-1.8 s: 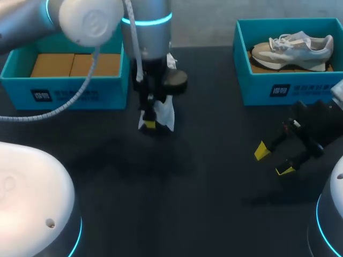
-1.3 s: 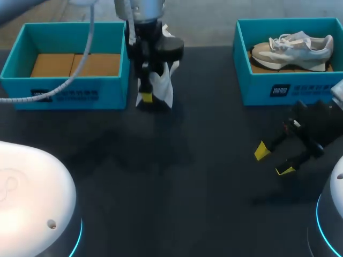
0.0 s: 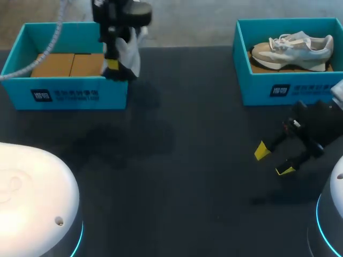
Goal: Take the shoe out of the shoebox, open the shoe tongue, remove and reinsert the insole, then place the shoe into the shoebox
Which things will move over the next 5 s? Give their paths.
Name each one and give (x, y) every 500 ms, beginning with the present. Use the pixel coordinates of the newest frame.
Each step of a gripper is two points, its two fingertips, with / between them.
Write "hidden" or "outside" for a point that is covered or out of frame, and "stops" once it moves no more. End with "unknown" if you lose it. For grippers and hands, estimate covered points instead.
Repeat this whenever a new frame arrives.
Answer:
white sneaker with black logo: (124, 45) (98, 38) (72, 31) (57, 25) (51, 21) (45, 17) (48, 19) (50, 20) (51, 22) (53, 27) (55, 32)
robot's left gripper: (116, 66)/(115, 68) (76, 48)/(75, 51) (55, 49)/(54, 51) (44, 37)/(42, 39) (26, 32)/(24, 33) (26, 30)/(24, 31) (21, 36)/(18, 37) (10, 31)/(6, 32) (6, 32)/(1, 33) (4, 30)/outside (9, 33)/(5, 33)

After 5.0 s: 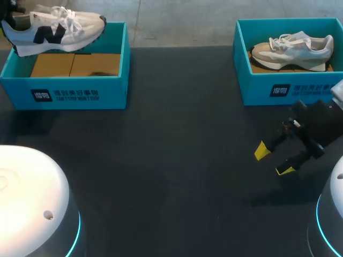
white sneaker with black logo: (55, 32) (57, 38) (62, 41) (66, 45) (68, 49) (66, 52) (64, 60) (64, 63) (66, 64) (68, 68) (68, 72)
robot's left gripper: (9, 33)/(5, 33) (13, 38)/(9, 38) (20, 41)/(17, 40) (25, 44)/(21, 43) (26, 50)/(22, 50) (25, 51)/(21, 50) (22, 60)/(18, 59) (21, 63)/(18, 62) (23, 64)/(20, 63) (25, 68)/(21, 67) (25, 72)/(22, 71)

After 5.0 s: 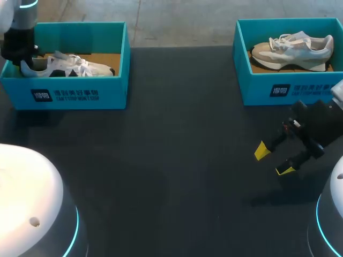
robot's left gripper: (25, 72)/(22, 71) (27, 74)/(23, 73) (28, 77)/(24, 76) (29, 78)/(25, 77) (35, 77)/(19, 73) (41, 69)/(16, 65) (40, 60)/(14, 58) (32, 50)/(4, 49) (25, 53)/outside (23, 53)/outside (23, 53)/outside

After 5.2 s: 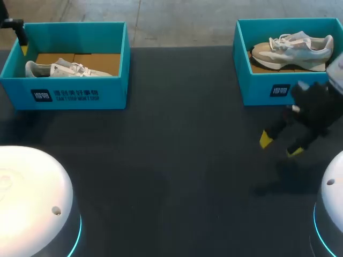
robot's right gripper: (263, 148)/(286, 155) (280, 112)/(308, 114) (291, 86)/(320, 84) (290, 82)/(319, 80) (302, 69)/(332, 63) (305, 54)/(334, 48) (310, 44)/(338, 39) (312, 42)/(339, 36) (315, 35)/(342, 30) (314, 35)/(336, 31) (320, 36)/(335, 33)

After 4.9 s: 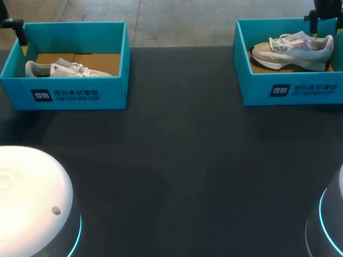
robot's right gripper: (317, 37)/(336, 33) (322, 38)/(334, 35) (323, 41)/(335, 38) (320, 44)/(337, 41) (320, 47)/(336, 44) (321, 49)/(335, 47) (320, 52)/(333, 50) (321, 53)/(333, 51) (319, 56)/(333, 53) (323, 56)/(330, 55) (325, 54)/(329, 54)

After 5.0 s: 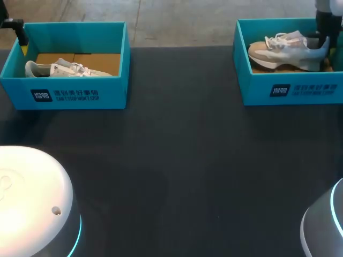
beige and white sneaker: (289, 52) (292, 49) (297, 37) (300, 27) (298, 20) (290, 19) (276, 32) (259, 54) (244, 74) (237, 87) (227, 102)
robot's right gripper: (325, 54)/(329, 54) (328, 49)/(332, 48) (335, 34)/(339, 33) (341, 22)/outside outside (338, 15)/outside (323, 34)/(328, 33) (302, 62)/(307, 61) (298, 71)/(302, 70) (292, 80)/(296, 80) (278, 110)/(283, 110)

